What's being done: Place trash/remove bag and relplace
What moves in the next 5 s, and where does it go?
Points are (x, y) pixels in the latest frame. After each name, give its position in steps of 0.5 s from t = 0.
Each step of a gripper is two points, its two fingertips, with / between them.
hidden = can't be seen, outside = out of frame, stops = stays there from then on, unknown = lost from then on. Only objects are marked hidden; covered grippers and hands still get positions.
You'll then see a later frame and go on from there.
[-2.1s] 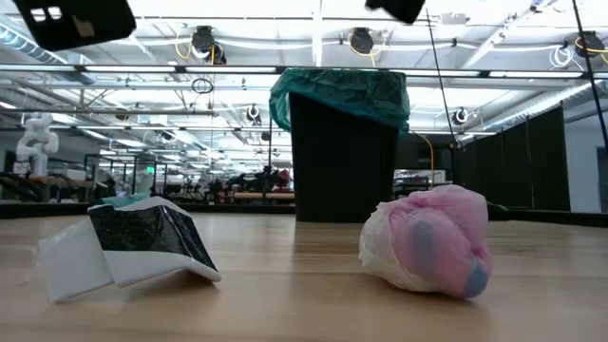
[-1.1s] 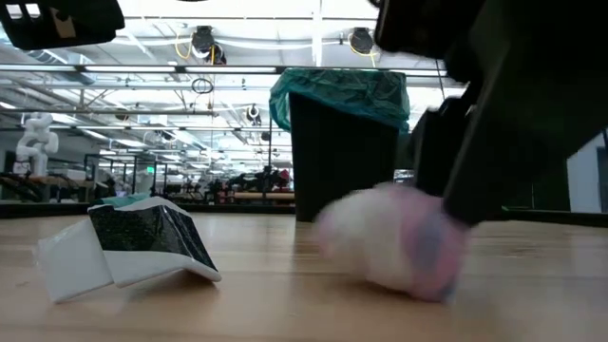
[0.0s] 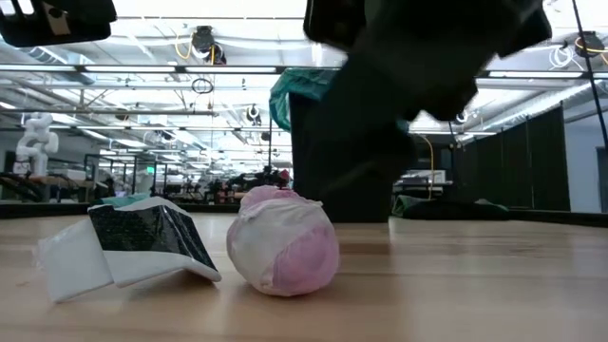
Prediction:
pink and white wad: (283, 241) (201, 233) (179, 236) (209, 237) (303, 235) (349, 163) (320, 45) hidden hidden hidden hidden
black and white crumpled paper: (128, 247) (74, 245) (14, 237) (14, 237) (14, 237) (14, 237) (14, 237) (14, 237) (14, 237) (21, 239) (46, 241)
robot's left gripper: outside outside (86, 28)/outside (178, 187)/(182, 144) (274, 281)/(304, 254) outside (316, 53)/(318, 49) (263, 42)/(269, 18) outside outside (155, 263)/(155, 263)
robot's right gripper: (317, 128)/(306, 187) (228, 231)/(251, 282) (263, 227)/(265, 237) (374, 98)/(368, 139) (484, 156)/(472, 198) (571, 78)/(548, 144) (423, 8)/(427, 65) outside/(412, 58) (407, 14)/(407, 67) (430, 6)/(424, 66) (438, 27)/(432, 82)

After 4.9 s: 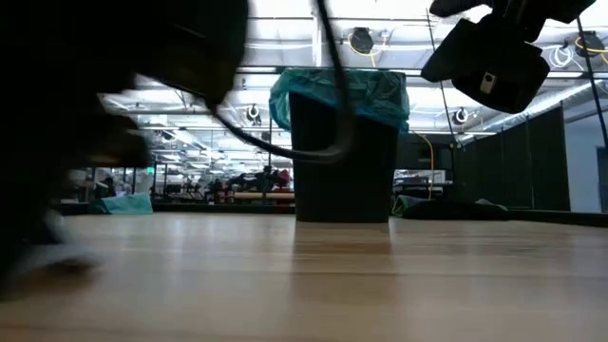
black and white crumpled paper: (33, 242) (96, 234) (96, 234) (206, 230) (316, 227) (355, 223) (341, 219) (359, 75) hidden hidden hidden
robot's left gripper: (33, 286)/(33, 286) (135, 42)/(135, 42) outside (30, 258)/(30, 258) (296, 173)/(296, 173) outside outside (247, 75)/(247, 75) (315, 88)/(315, 88) (314, 206)/(314, 187) (334, 259)/(339, 258)
robot's right gripper: (435, 18)/(429, 75) (460, 20)/(450, 79) (451, 34)/(443, 88) (446, 46)/(441, 96) (403, 74)/(405, 113) (392, 188)/(398, 215) (334, 224)/(345, 237) (354, 35)/(354, 35) (356, 39)/(356, 40) (367, 25)/(374, 44) (386, 42)/(394, 56)

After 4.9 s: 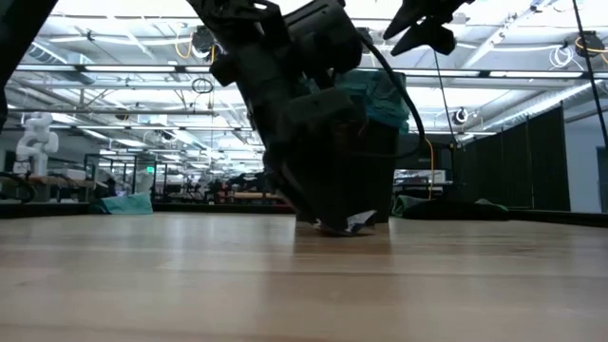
small crumpled paper scrap: (344, 223) (362, 231) (362, 229) (362, 226) (362, 224) (361, 223) (355, 47) (331, 34) hidden hidden hidden
robot's left gripper: (325, 260)/(335, 256) (369, 180)/(369, 180) (330, 141)/(330, 138) (346, 191)/(359, 170) (341, 262)/(362, 269) (375, 238)/(385, 238) (392, 87)/(392, 86) (344, 25)/(344, 25) (330, 70)/(337, 59) (308, 37)/(315, 22) (275, 57)/(282, 49)
robot's right gripper: (384, 40)/(392, 55) (392, 21)/(397, 33) (432, 19)/(435, 30) (462, 11)/(469, 27) (479, 17)/(485, 33) (498, 32)/(502, 51) (501, 15)/(504, 35) (475, 3)/(480, 19) (466, 16)/(476, 32) (481, 13)/(489, 30) (447, 29)/(455, 42)

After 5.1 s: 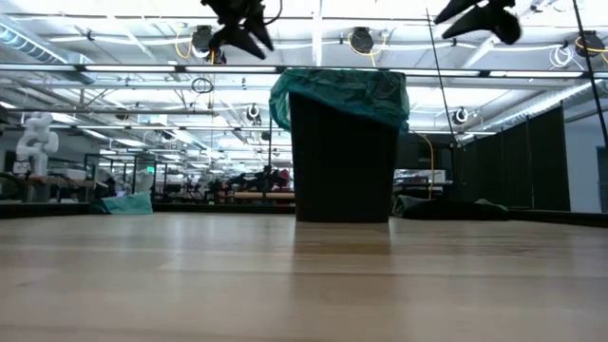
green trash bag: (340, 122) (340, 122) (340, 122) (340, 122) (340, 122) (340, 122) (342, 122) (347, 116) (345, 72) (332, 24) (319, 12)
robot's left gripper: (265, 58)/(273, 50) (257, 86)/(264, 78) (245, 104)/(250, 92) (254, 113)/(256, 98) (262, 111)/(264, 96) (264, 110)/(267, 95) (277, 110)/(279, 95) (294, 80)/(294, 79) (303, 7)/(303, 7) outside outside
robot's right gripper: (435, 26)/(442, 39) (416, 61)/(423, 73) (424, 107)/(428, 123) (435, 112)/(436, 129) (420, 120)/(423, 136) (411, 126)/(412, 142) (391, 117)/(392, 133) (395, 91)/(395, 92) (381, 20)/(381, 20) outside outside

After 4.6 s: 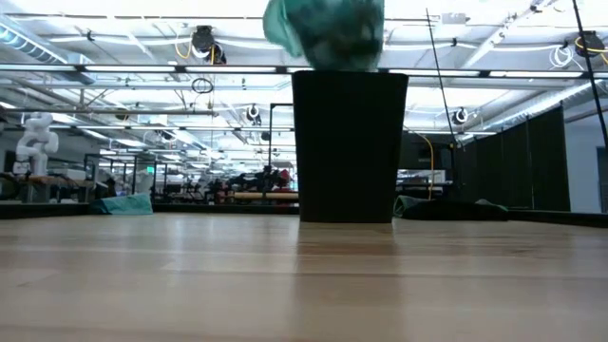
green trash bag: (329, 14) (316, 11) (277, 29) (198, 76) (165, 120) (168, 121) (178, 119) (169, 116) (166, 119) (170, 121) (174, 123)

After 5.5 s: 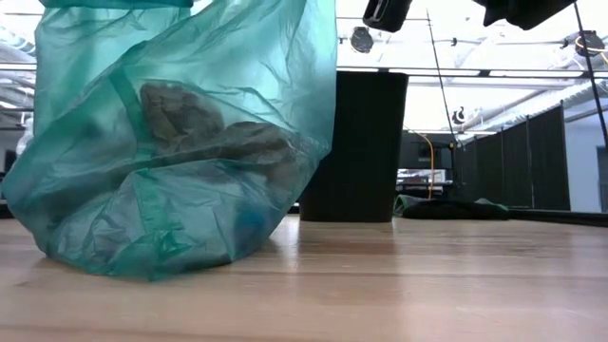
green trash bag: (171, 125) (171, 125) (172, 128) (178, 129) (181, 129) (183, 130) (188, 132) (205, 134) (222, 135) (237, 138) (246, 142)
robot's left gripper: outside outside (43, 28)/(43, 28) outside outside outside outside outside outside (89, 55)/(89, 55) outside

